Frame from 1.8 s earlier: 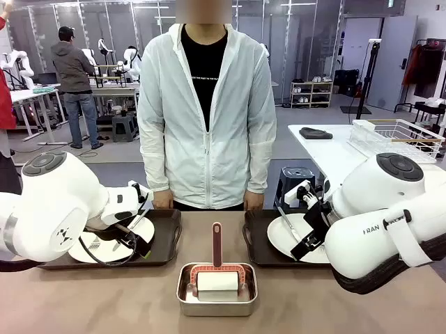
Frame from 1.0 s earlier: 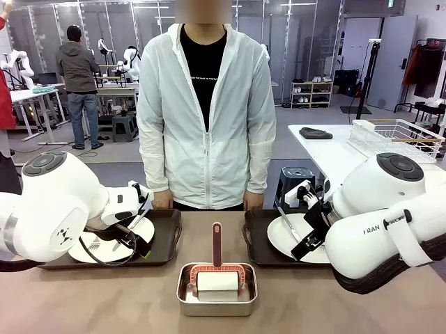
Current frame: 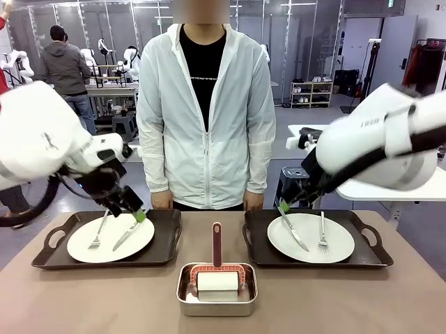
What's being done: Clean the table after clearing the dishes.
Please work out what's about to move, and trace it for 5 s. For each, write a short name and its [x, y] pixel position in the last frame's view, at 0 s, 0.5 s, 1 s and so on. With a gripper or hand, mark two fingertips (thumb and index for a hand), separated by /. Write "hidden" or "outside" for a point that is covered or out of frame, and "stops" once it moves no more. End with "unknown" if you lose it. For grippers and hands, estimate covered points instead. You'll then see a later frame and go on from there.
dark brown tray: [111, 239] [111, 239] [111, 239] [111, 239] [111, 239] [111, 239] [111, 239] [154, 217] [212, 192] [308, 159] [327, 154]
white plate: [111, 238] [111, 238] [111, 238] [111, 238] [111, 238] [111, 238] [111, 238] [152, 216] [208, 191] [306, 158] [326, 153]
silver knife: [130, 230] [130, 230] [130, 230] [130, 230] [130, 230] [130, 230] [130, 230] [162, 212] [210, 190] [300, 159] [321, 154]
silver fork: [99, 232] [99, 232] [99, 232] [99, 232] [99, 232] [99, 232] [99, 232] [137, 213] [192, 191] [295, 163] [327, 157]
hand on the left: [171, 208]/[166, 214] [170, 208]/[165, 214] [169, 208]/[164, 214] [166, 208]/[161, 214] [150, 207]/[144, 213] [82, 203]/[67, 210] [79, 217]/[66, 219] [113, 202]/[103, 206] [163, 186]/[156, 191] [271, 170]/[265, 175] [321, 166]/[315, 170]
hand on the right: [245, 209]/[251, 214] [245, 209]/[251, 214] [245, 209]/[250, 214] [242, 209]/[248, 214] [238, 208]/[243, 212] [197, 197]/[197, 209] [176, 214]/[185, 219] [204, 195]/[213, 200] [240, 173]/[248, 177] [291, 143]/[300, 142] [292, 138]/[300, 137]
robot's left gripper: [141, 217]/[120, 212] [119, 179]/[110, 193] [46, 154]/[53, 180] outside outside outside outside outside outside outside outside
robot's right gripper: [308, 200]/[283, 204] [313, 189]/[298, 174] [373, 186]/[372, 158] outside outside outside stops

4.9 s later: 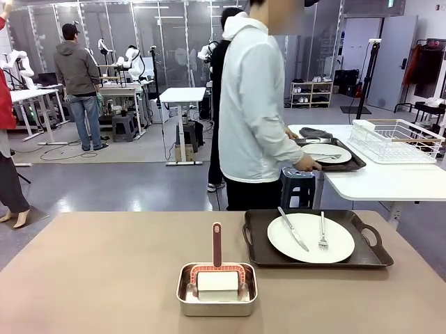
dark brown tray: [326, 154] [331, 153] [336, 152] stops
white plate: [325, 153] [331, 152] [337, 151] stops
silver knife: [319, 154] [326, 153] [333, 152] [334, 152] [335, 142] [338, 118] [339, 116] [343, 117] [365, 123] [365, 136] hidden
silver fork: [325, 157] [331, 156] [337, 154] [339, 154] [339, 154] [339, 154] [339, 154] [339, 154] [339, 154] [339, 154] [338, 145]
dark grey cloth: [315, 133] [315, 133] [315, 133] [315, 133] [319, 126] [329, 109] [330, 110] [324, 115] [312, 125] [319, 124] [326, 125]
hand on the left: [320, 166]/[314, 171] [327, 163]/[322, 168] [334, 159]/[331, 164] [335, 152]/[331, 158] [335, 140]/[332, 145] [339, 120]/[339, 125] [339, 115]/[339, 120] [344, 113]/[345, 118] [369, 113]/[368, 120] [358, 134]/[355, 141] [340, 141]/[339, 146]
hand on the right: [291, 138]/[298, 138] [299, 134]/[306, 134] [307, 130]/[313, 131] [308, 131]/[314, 133] [310, 125]/[317, 127] [316, 106]/[324, 110] [318, 108]/[326, 112] [315, 113]/[322, 116] [306, 123]/[312, 126] [312, 121]/[319, 125] [319, 122]/[327, 127]
robot's left gripper: outside [38, 168]/[39, 179] [118, 198]/[120, 189] [148, 222]/[153, 208] [147, 221]/[151, 207] [164, 233]/[169, 218] [189, 235]/[194, 220] [207, 229]/[209, 216] [214, 231]/[216, 220] [217, 242]/[219, 232] [215, 254]/[217, 243]

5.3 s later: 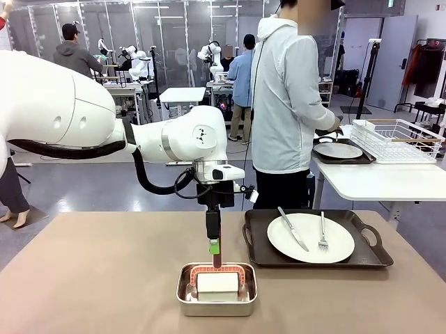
pink lint roller: [217, 270] [217, 271] [217, 271] [220, 257] [196, 217] [160, 207] [161, 206] [161, 216] [154, 230] [140, 242] [120, 245]
white plate: [338, 150] [338, 150] [338, 150] [338, 150] [338, 150] [338, 150] [334, 137] [341, 136] [340, 134] [336, 132] [352, 131]
silver fork: [336, 132] [340, 119] [344, 105] [365, 117] [365, 129] stops
dark grey cloth: [327, 127] [320, 122] [314, 116] [311, 122] [309, 126] hidden [341, 124] [336, 127] [328, 128] [337, 124] hidden
hand on the left: [339, 126]/[341, 133] [340, 117]/[342, 123] [342, 107]/[343, 113] [366, 108]/[366, 114] [355, 129]/[353, 137] [346, 152]/[344, 159] [338, 134]/[336, 142] [340, 129]/[337, 138] [338, 127]/[333, 135] [334, 122]/[330, 132] [353, 117]/[349, 128]
hand on the right: [320, 125]/[328, 129] outside outside outside outside outside [331, 120]/[340, 125] [328, 124]/[336, 128] [321, 124]/[329, 129] [328, 121]/[338, 125] outside
robot's left gripper: [217, 256]/[218, 248] [221, 254]/[221, 251] [222, 255]/[222, 252] [224, 239]/[223, 237] [194, 195]/[190, 194] [158, 191]/[153, 191] [162, 189]/[156, 189] [152, 197]/[148, 201] [145, 215]/[141, 219] [130, 233]/[127, 237] [110, 234]/[107, 238]

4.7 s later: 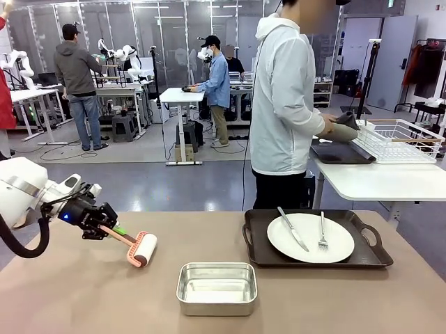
pink lint roller: [135, 246] [110, 244] [85, 243] [64, 240] [50, 231] [47, 208] [51, 219] [50, 216] [75, 205] [131, 216] [183, 243]
white plate: [334, 132] [363, 130] [391, 127] [409, 126] [411, 129] stops
dark grey cloth: [345, 122] hidden hidden hidden hidden [320, 127] [318, 136] stops
hand on the left: [334, 119]/[330, 131] [365, 116]/[361, 127] [395, 114]/[393, 123] [416, 112]/[415, 120] [411, 120]/[411, 127] [353, 151]/[346, 159] [298, 176]/[293, 183] [303, 168]/[295, 174] [302, 166]/[294, 172] [264, 173]/[259, 180] [187, 186]/[183, 192]
hand on the right: [334, 118]/[346, 122] outside outside outside outside [313, 125]/[320, 128] [307, 129]/[312, 131] [301, 128]/[305, 130] outside [288, 157]/[289, 163] [266, 182]/[268, 187]
robot's left gripper: [124, 234]/[121, 238] [101, 233]/[98, 238] [74, 231]/[71, 235] [47, 224]/[43, 227] [45, 213]/[39, 215] [40, 189]/[33, 191] [43, 198]/[37, 200] [43, 196]/[36, 198] [73, 185]/[68, 184] [141, 202]/[139, 198] [195, 230]/[196, 224]

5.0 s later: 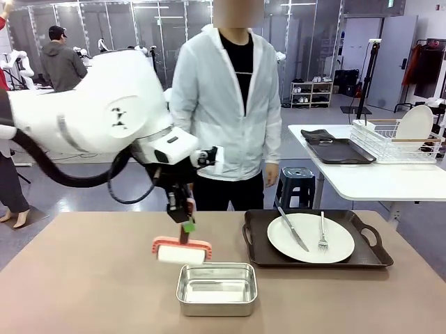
pink lint roller: [183, 243] [203, 256] [214, 264] [218, 268] stops
hand on the left: [187, 186]/[183, 192] [181, 190]/[177, 196] [186, 199]/[182, 206] [185, 206]/[180, 211] [176, 207]/[171, 212] [168, 208]/[162, 214] [167, 209]/[161, 215] [170, 209]/[165, 215] [173, 208]/[167, 215] [174, 208]/[169, 215] [179, 209]/[173, 216]
hand on the right: [266, 182]/[268, 187] [265, 190]/[267, 196] [267, 203]/[270, 208] [267, 208]/[272, 214] [260, 208]/[265, 214] [249, 209]/[254, 214] [245, 209]/[250, 215] [246, 209]/[251, 215] [248, 209]/[253, 215] [249, 209]/[254, 214] [254, 208]/[258, 214]
robot's left gripper: [195, 230]/[196, 224] [219, 242]/[220, 237] [221, 247]/[221, 242] [225, 253]/[225, 249] [225, 253]/[225, 248] [225, 248]/[225, 233] [226, 242]/[225, 225] [225, 239]/[225, 222] [225, 240]/[225, 222] [225, 240]/[225, 222] [226, 217]/[222, 203]

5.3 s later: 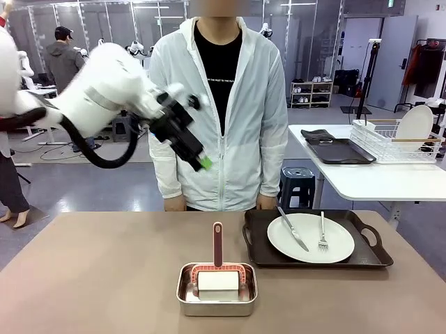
dark brown tray: [314, 239] [314, 239] [314, 239] [308, 236] [295, 229] [282, 222] [287, 204] [304, 179] [321, 154] [332, 150] [338, 148]
white plate: [311, 238] [311, 238] [311, 238] [306, 235] [294, 228] [282, 221] [287, 202] [304, 177] [321, 151] [331, 148] [337, 146]
silver knife: [293, 230] [293, 230] [293, 230] [289, 228] [278, 223] [268, 218] [275, 201] [295, 177] [314, 153] [328, 148] [336, 147]
silver fork: [323, 232] [323, 232] [323, 232] [317, 229] [305, 221] [292, 213] [294, 196] [308, 172] [321, 148] [330, 144] [334, 144]
hand on the left: [184, 210]/[178, 216] [190, 204]/[186, 211] [197, 198]/[194, 206] [202, 196]/[201, 204] [207, 200]/[204, 207] [211, 204]/[208, 210] [232, 195]/[227, 200] [263, 177]/[258, 182] [294, 159]/[288, 164] [319, 155]/[314, 161] [335, 154]/[330, 160]
hand on the right: [259, 208]/[263, 214] [280, 203]/[285, 210] [302, 198]/[306, 207] [313, 195]/[317, 203] [308, 194]/[315, 199] [302, 193]/[312, 194] [299, 180]/[310, 180] [296, 160]/[308, 158] [294, 140]/[306, 137] outside outside
robot's left gripper: [210, 168]/[202, 169] [121, 111]/[115, 128] [20, 136]/[19, 157] outside stops
robot's right gripper: outside outside outside outside outside outside outside outside outside [423, 186]/[418, 164] [344, 188]/[333, 182]

